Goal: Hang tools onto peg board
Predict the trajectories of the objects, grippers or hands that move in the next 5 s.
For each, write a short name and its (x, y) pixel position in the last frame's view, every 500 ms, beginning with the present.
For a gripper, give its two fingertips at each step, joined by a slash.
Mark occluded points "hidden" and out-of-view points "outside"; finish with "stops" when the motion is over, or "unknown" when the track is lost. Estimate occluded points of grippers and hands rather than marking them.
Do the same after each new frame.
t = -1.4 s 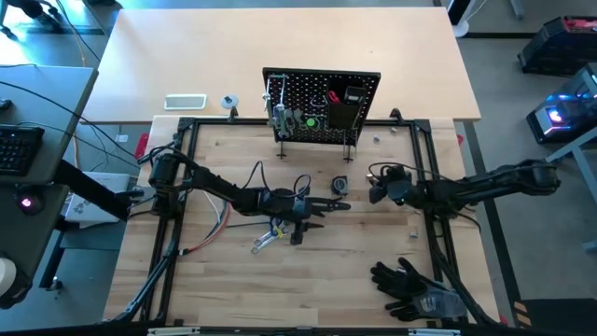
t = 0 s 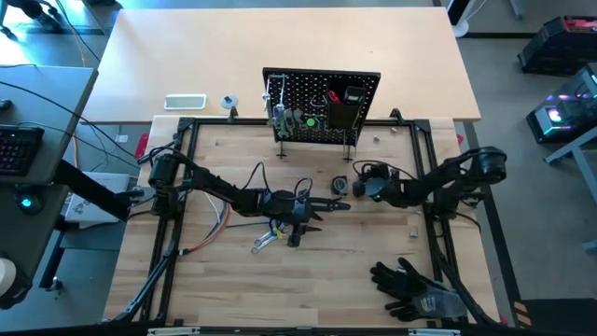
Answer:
robot's right gripper: (358, 175)/(366, 173) (356, 181)/(359, 179) (345, 193)/(348, 190) (342, 190)/(343, 187) (342, 168)/(343, 162) (350, 107)/(353, 99) (343, 51)/(347, 45) (336, 57)/(338, 52) (335, 63)/(338, 55) (363, 47)/(367, 37) (387, 127)/(386, 116)

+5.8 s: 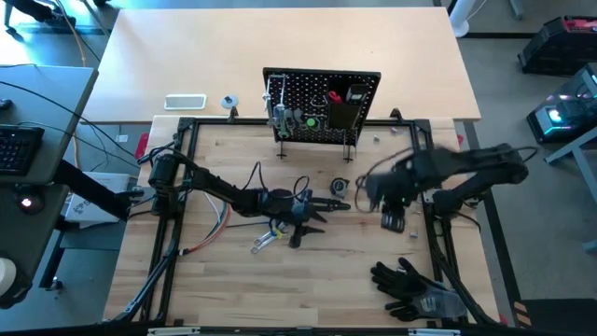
black and grey work gloves: (418, 292) (418, 292) (418, 292) (418, 292) (417, 292) (417, 292) (417, 292) (417, 292) (392, 276) (378, 266) (378, 266)
robot's left gripper: (326, 223)/(324, 232) (326, 224)/(324, 233) (328, 228)/(326, 236) (332, 235)/(329, 243) (332, 235)/(329, 243) (331, 234)/(329, 242) (331, 232)/(329, 241) (329, 236)/(327, 244) (329, 243)/(325, 254) (324, 231)/(321, 242) (326, 224)/(322, 236)
robot's right gripper: (385, 215)/(386, 206) (394, 257)/(397, 250) (403, 276)/(406, 268) (403, 275)/(405, 271) (373, 253)/(373, 252) (371, 251)/(372, 248) (353, 233)/(355, 228) (380, 270)/(381, 265) (347, 245)/(349, 241) (351, 245)/(353, 241) (352, 246)/(354, 241)

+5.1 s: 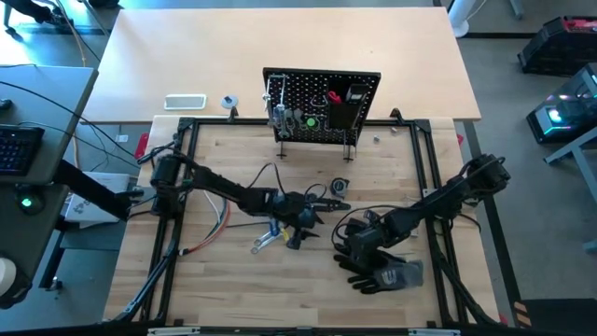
robot's left gripper: (322, 223)/(319, 235) (306, 223)/(303, 234) (308, 225)/(306, 231) (312, 223)/(310, 234) (320, 222)/(318, 234) (320, 227)/(320, 230) (320, 227)/(320, 230) (325, 216)/(325, 219) (335, 184)/(335, 188) (337, 127)/(338, 132) (331, 89)/(332, 93)

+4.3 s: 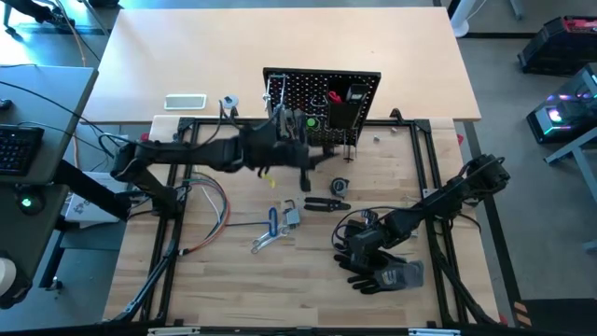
robot's left gripper: (338, 148)/(338, 152) (333, 103)/(334, 107) (337, 78)/(339, 83) (341, 72)/(343, 76) (342, 70)/(345, 81) (335, 71)/(339, 83) (318, 83)/(321, 96) (303, 117)/(303, 129) (285, 139)/(284, 151) (280, 185)/(274, 198) (282, 204)/(276, 215)
robot's right gripper: (349, 242)/(350, 237) (347, 240)/(348, 235) (344, 240)/(346, 235) (343, 239)/(344, 234) (342, 237)/(344, 232) (342, 221)/(344, 214) (382, 197)/(386, 190) (382, 197)/(386, 190) (400, 226)/(403, 218) (406, 236)/(411, 230) (412, 243)/(418, 238)

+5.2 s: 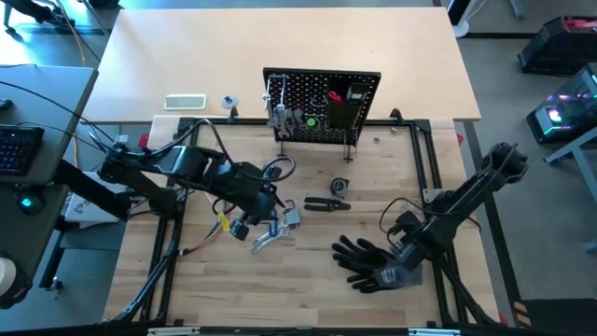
robot's left gripper: (283, 206)/(278, 217) (283, 207)/(277, 218) (286, 206)/(280, 217) (290, 200)/(285, 211) (291, 200)/(287, 211) (292, 198)/(287, 209) (286, 197)/(282, 208) (267, 201)/(263, 211) (275, 212)/(271, 222) (299, 215)/(297, 225) (311, 221)/(310, 230)
robot's right gripper: (410, 242)/(416, 237) (409, 244)/(421, 238) (404, 242)/(416, 237) (405, 234)/(417, 230) (404, 241)/(415, 236) (404, 238)/(408, 236) (403, 238)/(406, 237) (398, 237)/(401, 236) (380, 231)/(383, 229) (361, 222)/(363, 220) (343, 224)/(345, 223)

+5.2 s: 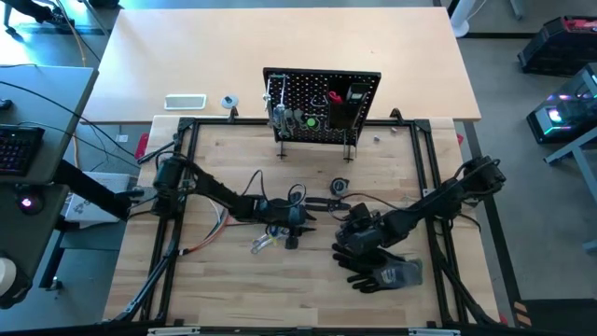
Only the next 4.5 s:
silver socket: hidden hidden hidden hidden hidden hidden hidden (326, 208) (323, 176) (323, 109)
robot's left gripper: (316, 221)/(315, 229) (322, 213)/(321, 227) (322, 209)/(322, 225) (321, 202)/(324, 218) (322, 205)/(324, 216) (322, 207)/(323, 214) (322, 209)/(323, 216) (321, 205)/(322, 212) (322, 177)/(323, 185) (322, 97)/(323, 106)
robot's right gripper: (341, 226)/(343, 224) (330, 223)/(333, 222) (319, 215)/(321, 214) (316, 212)/(317, 210) (315, 211)/(317, 210) (315, 211)/(317, 210) (316, 215)/(319, 212) (331, 218)/(335, 212) (344, 218)/(349, 212) (343, 214)/(348, 208)

